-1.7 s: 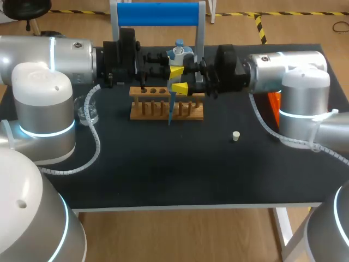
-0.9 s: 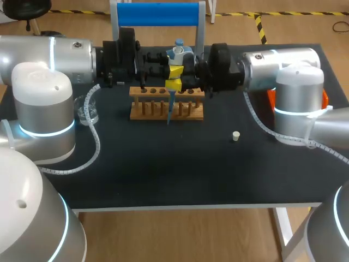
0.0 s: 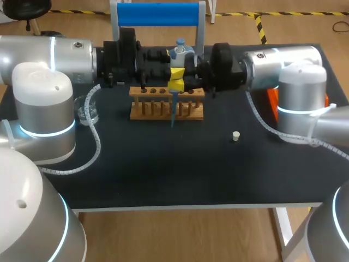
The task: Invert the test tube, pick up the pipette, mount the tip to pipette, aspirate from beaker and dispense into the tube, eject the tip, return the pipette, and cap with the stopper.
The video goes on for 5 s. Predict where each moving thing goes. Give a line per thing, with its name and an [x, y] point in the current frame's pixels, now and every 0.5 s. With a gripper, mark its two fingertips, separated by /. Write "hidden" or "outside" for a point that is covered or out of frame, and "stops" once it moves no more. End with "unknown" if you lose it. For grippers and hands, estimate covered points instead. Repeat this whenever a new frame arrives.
grey and blue pipette: [177, 73] [200, 66] [222, 59] [258, 56] [266, 56] [267, 56] [289, 50] [311, 46] [331, 43] [340, 40] [338, 43]
clear pipette tip: [173, 120] [195, 112] [218, 105] [247, 103] [254, 103] [254, 103] [272, 97] [291, 93] [308, 90] [317, 87] [316, 89]
robot's left gripper: [182, 59]/[184, 68] [180, 52]/[186, 76] stops
robot's right gripper: [166, 83]/[164, 77] [177, 81]/[175, 75] [210, 69]/[208, 63] [248, 64]/[245, 58] [255, 65]/[252, 59] [254, 65]/[252, 59] [274, 59]/[271, 53] [314, 48]/[312, 42] [333, 47]/[330, 41] [330, 48]/[327, 43] [328, 52]/[324, 46]

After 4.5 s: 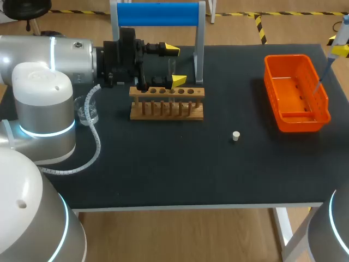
robot's left gripper: [180, 52]/[186, 76] [180, 52]/[186, 76] [180, 52]/[186, 76] [180, 52]/[186, 76] [185, 51]/[192, 73] [220, 30]/[230, 50] [260, 13]/[271, 33] [289, 9]/[299, 25] [296, 15]/[297, 17] [308, 14]/[308, 14] [330, 11]/[330, 11]

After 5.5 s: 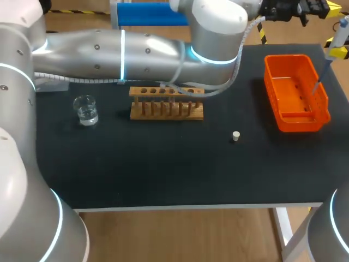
clear pipette tip: [315, 88] [315, 88] [315, 88] [315, 89] [316, 89] [316, 90] [310, 100] [298, 116] [296, 120] stops
robot's left gripper: [342, 8]/[342, 8] [348, 10]/[348, 10] outside outside [348, 15]/[348, 15] [347, 17]/[347, 17] [345, 21]/[345, 21] [344, 20]/[344, 20] [339, 0]/[344, 9] outside/[320, 15] [277, 13]/[282, 34]

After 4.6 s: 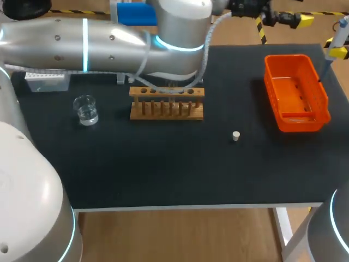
grey and blue pipette: [338, 43] [338, 43] [338, 43] [338, 43] [338, 43] [338, 43] [330, 47] [302, 56] [270, 63] [244, 66] [228, 67]
robot's left gripper: outside/[313, 19] [269, 17]/[275, 38] [236, 38]/[244, 59] [214, 46]/[223, 67] [210, 46]/[218, 67] stops
robot's right gripper: [328, 51]/[324, 46] [328, 51]/[324, 46] [328, 51]/[324, 46] [328, 51]/[324, 46] [328, 51]/[324, 46] [328, 51]/[324, 46] [323, 56]/[319, 50] [291, 68]/[287, 62] [259, 73]/[255, 67] [233, 77]/[230, 71] [217, 79]/[215, 74]

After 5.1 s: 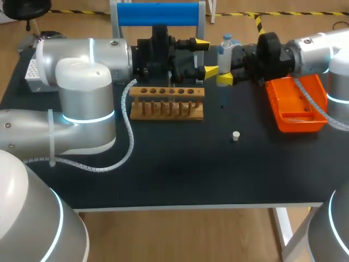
grey and blue pipette: [225, 68] [215, 66] [212, 66] stops
robot's left gripper: [210, 46]/[218, 67] [210, 46]/[218, 67] [212, 51]/[216, 62] stops
robot's right gripper: [215, 79]/[212, 73] [204, 78]/[201, 72] [202, 77]/[200, 71] [200, 78]/[198, 72] [203, 84]/[197, 69] [228, 78]/[219, 57] [239, 63]/[237, 44] [216, 47]/[217, 30] [198, 34]/[202, 17] [186, 32]/[191, 14] [179, 31]/[184, 14]

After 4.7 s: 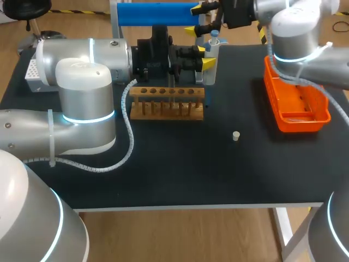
grey and blue pipette: [210, 65] [210, 65] [210, 65] [209, 64] [191, 60] [161, 53] [151, 52] [142, 51] [138, 42] [133, 33] [133, 27]
robot's left gripper: [213, 54]/[215, 59] [213, 54]/[215, 59] [213, 54]/[215, 59] [213, 54]/[215, 59] [198, 51]/[201, 56] [161, 41]/[165, 46] [150, 41]/[154, 45] [141, 39]/[146, 43] [132, 32]/[138, 35] [130, 20]/[136, 22] [131, 14]/[137, 16]
robot's right gripper: [183, 30]/[189, 13] [178, 30]/[183, 13] [178, 31]/[183, 14] [178, 31]/[183, 14] [178, 31]/[183, 14] [178, 31]/[183, 14] [175, 29]/[182, 12] [171, 29]/[179, 12] stops

